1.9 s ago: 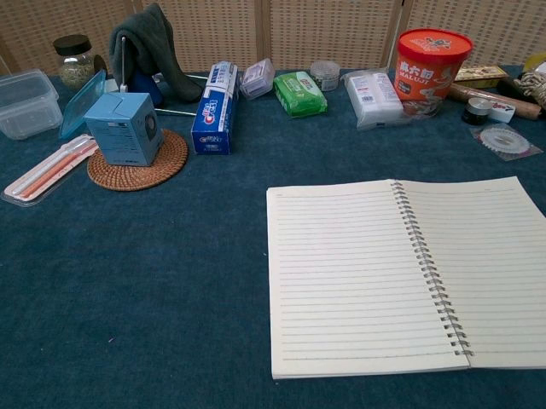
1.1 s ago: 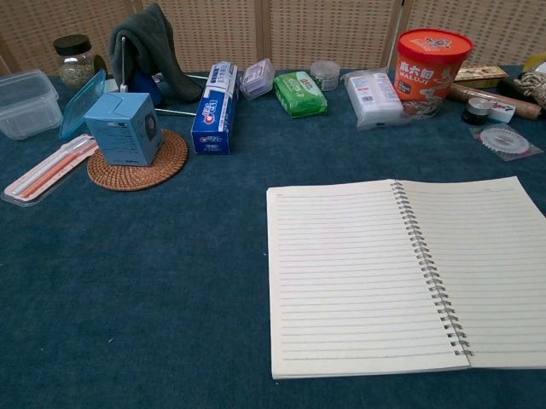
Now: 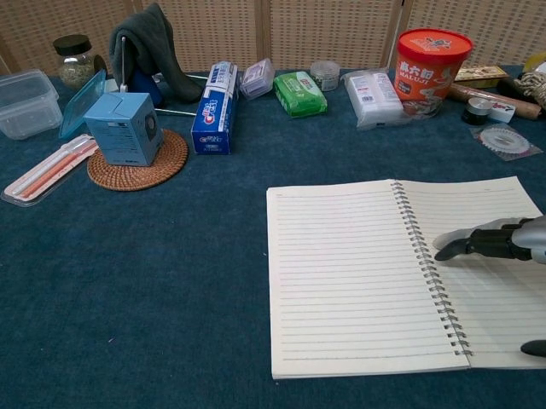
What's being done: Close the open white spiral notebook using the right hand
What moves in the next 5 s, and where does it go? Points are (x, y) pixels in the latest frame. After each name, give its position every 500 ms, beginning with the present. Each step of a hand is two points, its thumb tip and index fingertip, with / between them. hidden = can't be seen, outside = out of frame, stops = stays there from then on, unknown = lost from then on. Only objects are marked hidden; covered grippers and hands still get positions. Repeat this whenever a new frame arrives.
white spiral notebook: (429, 271) (434, 273) (465, 280) (510, 290) (541, 302) (544, 306) stops
right robot hand: (521, 348)/(436, 257) (544, 358)/(465, 266) (544, 376)/(516, 284) outside outside outside outside outside outside outside outside

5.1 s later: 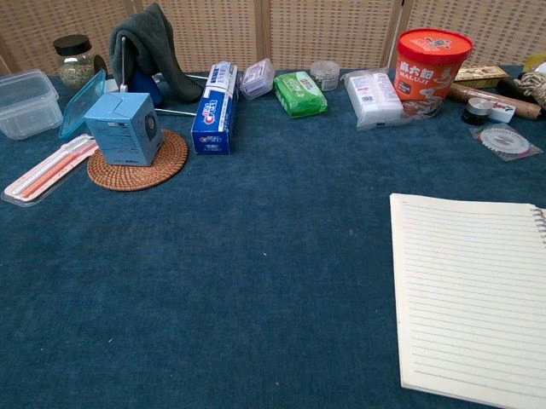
white spiral notebook: (544, 307) (544, 307) (544, 307) (544, 303) (520, 275) (469, 249) (423, 223) (380, 225) (361, 239) (357, 247) (355, 252)
right robot hand: outside outside outside outside outside outside (544, 175)/(507, 21) (465, 197)/(424, 50) (409, 223)/(359, 98) (393, 229)/(331, 124) (386, 207)/(326, 107)

